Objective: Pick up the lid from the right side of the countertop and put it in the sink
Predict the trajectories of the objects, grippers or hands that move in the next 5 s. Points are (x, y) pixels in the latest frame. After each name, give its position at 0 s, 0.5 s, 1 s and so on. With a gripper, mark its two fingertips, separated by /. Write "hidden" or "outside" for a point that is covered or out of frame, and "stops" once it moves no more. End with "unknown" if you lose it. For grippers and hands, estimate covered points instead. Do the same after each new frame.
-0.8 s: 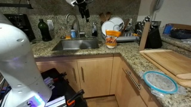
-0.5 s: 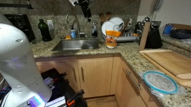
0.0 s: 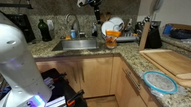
gripper: (100, 23)/(99, 18) (102, 23)/(102, 17) (118, 43)/(123, 35) (119, 48)/(127, 40) (128, 69)/(139, 63) (130, 71)/(142, 66) (139, 82)/(154, 77) (148, 85)/(164, 78) (146, 86)/(159, 78) (150, 88)/(164, 80) (148, 89)/(160, 82)

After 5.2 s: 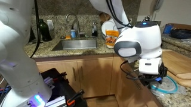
clear lid with blue rim: (161, 82) (162, 82) (162, 82) (158, 74) (150, 53) (142, 36) (130, 30) (109, 30) (91, 33) (87, 37) (82, 41)
gripper: (150, 88)/(159, 83) (150, 87)/(157, 84) (151, 87)/(153, 86) (152, 81)/(153, 80) (148, 55)/(149, 53) (128, 32)/(128, 31) (128, 32)/(128, 31) (104, 32)/(104, 31) (90, 32)/(90, 31) (87, 32)/(86, 32) (77, 32)/(77, 32)

